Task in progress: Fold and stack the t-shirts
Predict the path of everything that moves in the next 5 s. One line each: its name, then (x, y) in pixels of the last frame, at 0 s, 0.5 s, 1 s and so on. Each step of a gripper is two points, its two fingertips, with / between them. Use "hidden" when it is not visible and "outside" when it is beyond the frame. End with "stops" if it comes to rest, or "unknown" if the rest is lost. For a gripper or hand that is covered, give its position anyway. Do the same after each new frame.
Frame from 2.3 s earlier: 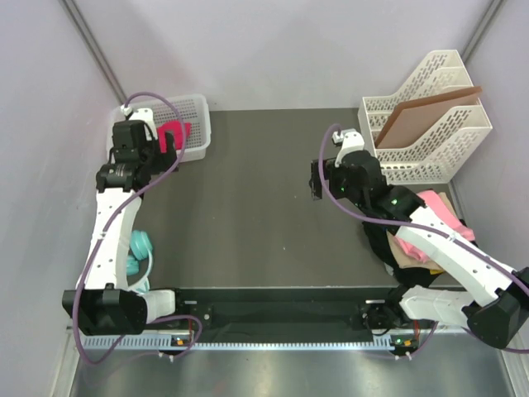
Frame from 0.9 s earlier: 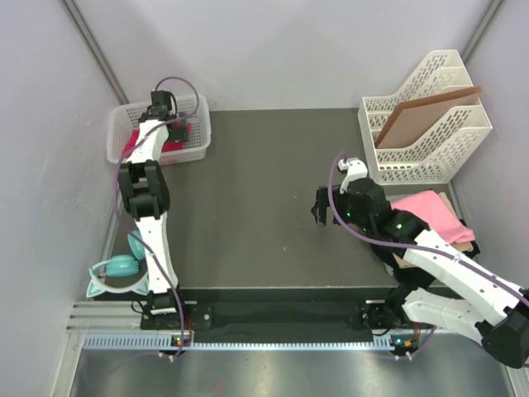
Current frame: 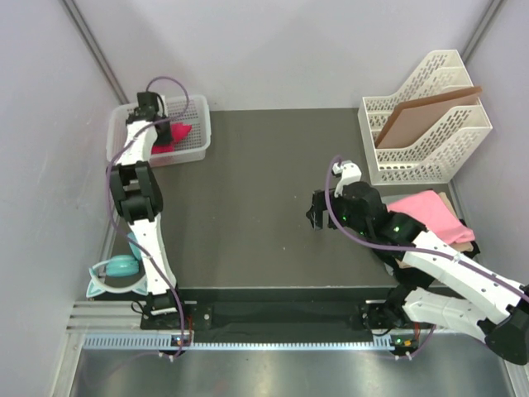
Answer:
red t-shirt: (160, 138) (220, 178) (264, 208) (273, 220) (272, 226) (271, 226) (269, 224) (247, 118) (265, 202) (266, 229) (264, 232)
robot's left gripper: (167, 143)/(168, 143) (183, 78)/(185, 79) (245, 203)/(246, 204) (259, 195)/(266, 202) (216, 208)/(238, 221) (226, 210)/(240, 219) (237, 212)/(237, 212) (251, 101)/(251, 101) (244, 215)/(244, 215) (233, 240)/(233, 240) (230, 241)/(230, 241)
robot's right gripper: (308, 213)/(333, 206) (315, 208)/(334, 203) (336, 197)/(351, 195) (334, 199)/(348, 198) (312, 222)/(329, 217) (302, 232)/(318, 226) (303, 232)/(318, 226) (306, 229)/(318, 224) (312, 225)/(323, 221) (310, 222)/(330, 217) (289, 194)/(308, 190)

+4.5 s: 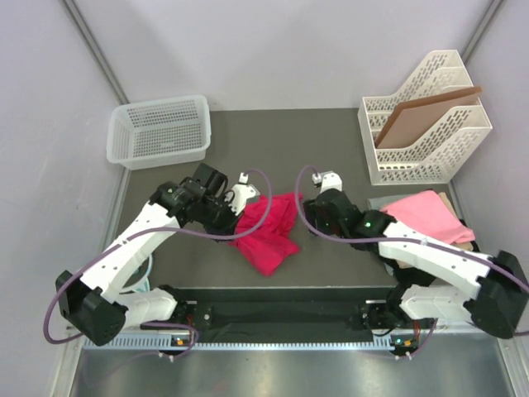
red t-shirt: (265, 231) (264, 232) (262, 234) (262, 234) (260, 185) (262, 206) (265, 250) stops
robot's left gripper: (233, 239)/(233, 239) (230, 241)/(230, 241) (229, 241)/(229, 241) (229, 240)/(229, 240) (212, 186)/(212, 186) (203, 241)/(203, 241) (199, 239)/(199, 240) (202, 222)/(210, 237) (200, 238)/(210, 252) (201, 229)/(220, 249) (218, 229)/(232, 248)
robot's right gripper: (308, 223)/(328, 218) (291, 193)/(310, 189) (293, 205)/(306, 204) (289, 206)/(292, 206) (290, 164)/(290, 164) (329, 228)/(329, 228) (325, 243)/(342, 242) (304, 222)/(315, 220) (294, 216)/(304, 214) (295, 216)/(295, 216) (295, 217)/(295, 216)

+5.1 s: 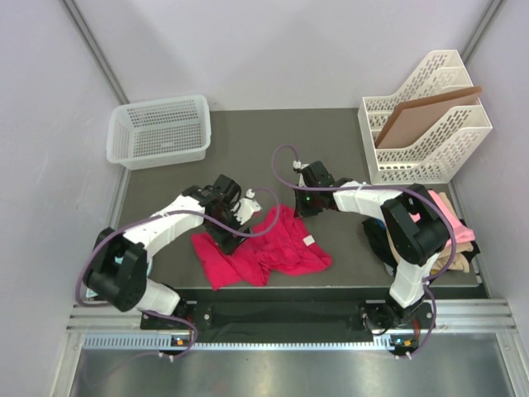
red t-shirt: (264, 250) (264, 248) (269, 203) (266, 212) (268, 217) (265, 221) (257, 208) (255, 204) stops
robot's left gripper: (219, 235)/(232, 254) (230, 241)/(230, 241) (206, 187)/(206, 187) (167, 209)/(167, 209) (173, 207)/(173, 207) (188, 221)/(188, 221) (178, 190)/(178, 190) (177, 194)/(177, 194) stops
robot's right gripper: (295, 216)/(295, 216) (295, 217)/(295, 217) (306, 182)/(306, 182) (349, 179)/(349, 179) (362, 184)/(362, 184) (346, 185)/(346, 185) (325, 166)/(347, 166) (314, 192)/(330, 191) (306, 219)/(318, 218) (302, 224)/(306, 224) (306, 223)/(306, 223)

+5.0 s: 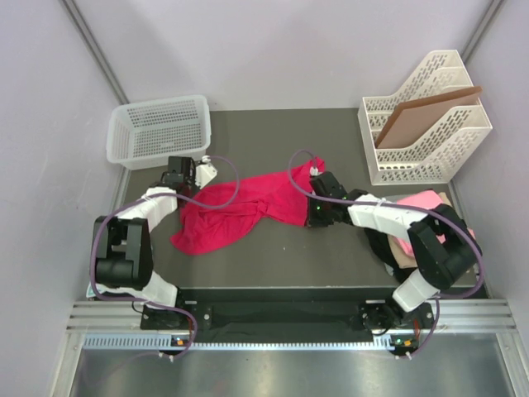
red t-shirt: (255, 204) (244, 196) (240, 194) (240, 194) (240, 194) (241, 194) (241, 194) (241, 194) (237, 194) (240, 209) (270, 236)
robot's left gripper: (178, 195)/(178, 195) (165, 151)/(165, 151) (174, 179)/(174, 179) (174, 183)/(174, 183) (174, 184)/(174, 184) (174, 184)/(174, 184) (174, 186)/(174, 186) (175, 190)/(175, 190) (170, 174)/(170, 174) (146, 159)/(146, 159) (175, 212)/(175, 213)
robot's right gripper: (306, 224)/(306, 224) (319, 174)/(322, 174) (284, 237)/(300, 236) (268, 224)/(281, 224) (267, 227)/(280, 227) (268, 228)/(278, 228) (267, 225)/(273, 225) (271, 224)/(273, 224) (280, 198)/(280, 198) (333, 187)/(333, 186) (353, 167)/(353, 167)

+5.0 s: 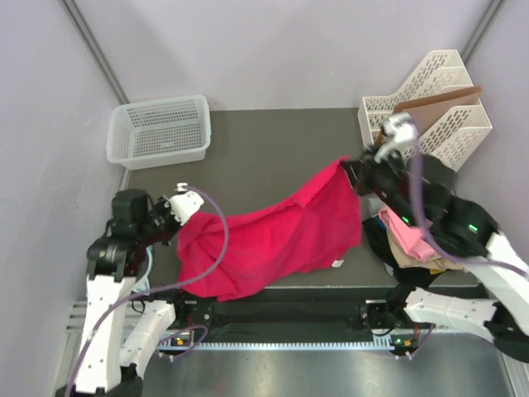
red t-shirt: (273, 238) (266, 232) (259, 226) (257, 226) stops
robot's left gripper: (180, 218)/(180, 218) (191, 212)/(191, 212) (179, 186)/(186, 193) (192, 175)/(207, 191) (202, 196)/(213, 208) (194, 188)/(198, 191) (178, 189)/(181, 191) (170, 192)/(176, 197) (161, 179)/(171, 187) (185, 214)/(188, 218) (184, 198)/(188, 202)
robot's right gripper: (343, 160)/(343, 160) (334, 170)/(334, 170) (333, 167)/(333, 167) (333, 173)/(333, 173) (332, 176)/(332, 176) (333, 181)/(333, 181) (341, 179)/(341, 179) (345, 173)/(345, 173) stops

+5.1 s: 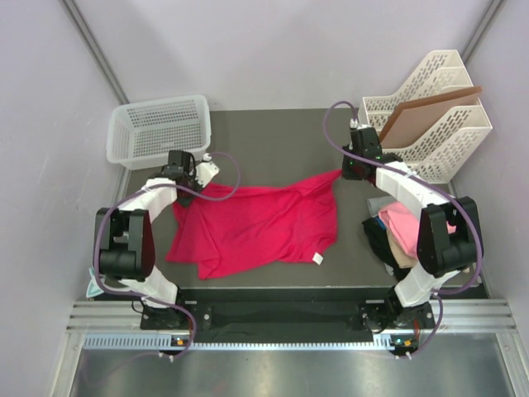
red t-shirt: (255, 224) (255, 224) (254, 224) (252, 223) (250, 219) (247, 196) (269, 189) (278, 215) (263, 226) (261, 215) (268, 188)
robot's left gripper: (184, 198)/(188, 202) (179, 203)/(183, 207) (178, 201)/(182, 205) (178, 201)/(178, 201) (166, 171)/(166, 171) (149, 144)/(149, 144) (87, 136)/(87, 136) (105, 155)/(105, 155) (152, 178)/(152, 178) (147, 163)/(147, 163) (94, 124)/(94, 124)
robot's right gripper: (345, 174)/(345, 174) (345, 174)/(345, 174) (345, 174)/(345, 174) (345, 174)/(345, 174) (345, 174)/(345, 174) (339, 140)/(339, 140) (456, 146)/(457, 146) (475, 125)/(475, 125) (360, 134)/(360, 134) (368, 135)/(369, 135) (439, 128)/(439, 128)

